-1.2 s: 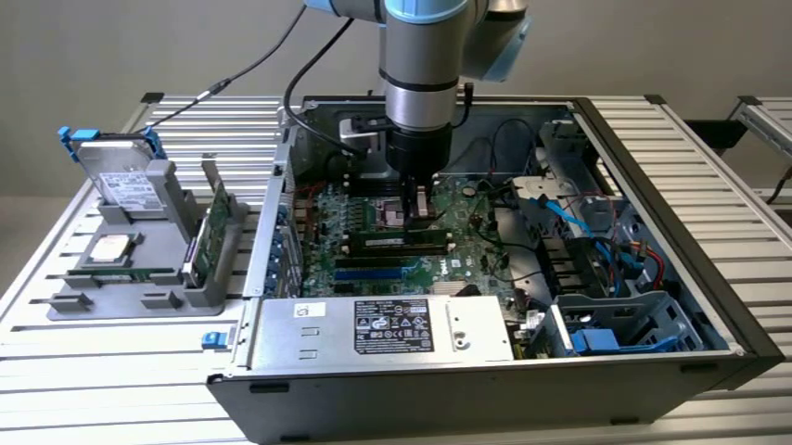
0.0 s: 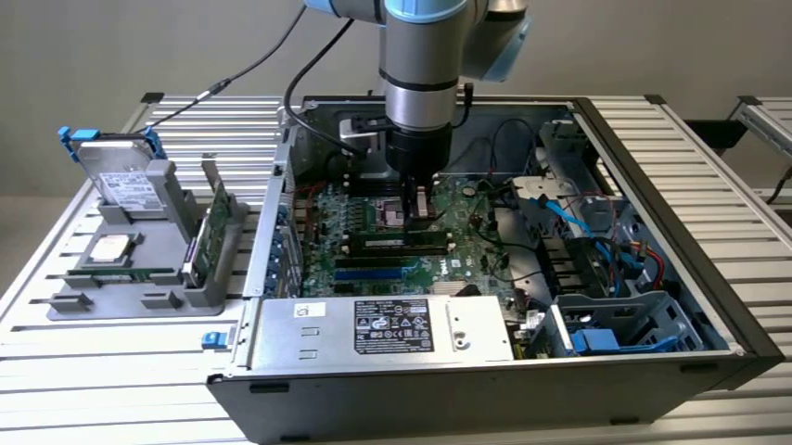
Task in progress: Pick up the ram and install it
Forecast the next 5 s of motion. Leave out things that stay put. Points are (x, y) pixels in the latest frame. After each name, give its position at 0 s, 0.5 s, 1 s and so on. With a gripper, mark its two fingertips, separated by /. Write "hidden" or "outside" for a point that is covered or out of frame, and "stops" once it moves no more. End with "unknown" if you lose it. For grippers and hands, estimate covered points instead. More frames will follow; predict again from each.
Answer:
gripper: (411, 238)/(411, 240) (411, 238)/(411, 239) (411, 238)/(411, 239) (411, 239)/(411, 241) (411, 235)/(413, 245) (409, 229)/(413, 246) (408, 226)/(412, 243) (406, 221)/(410, 238) (406, 220)/(410, 238) (407, 226)/(409, 233) (408, 229)/(408, 230)

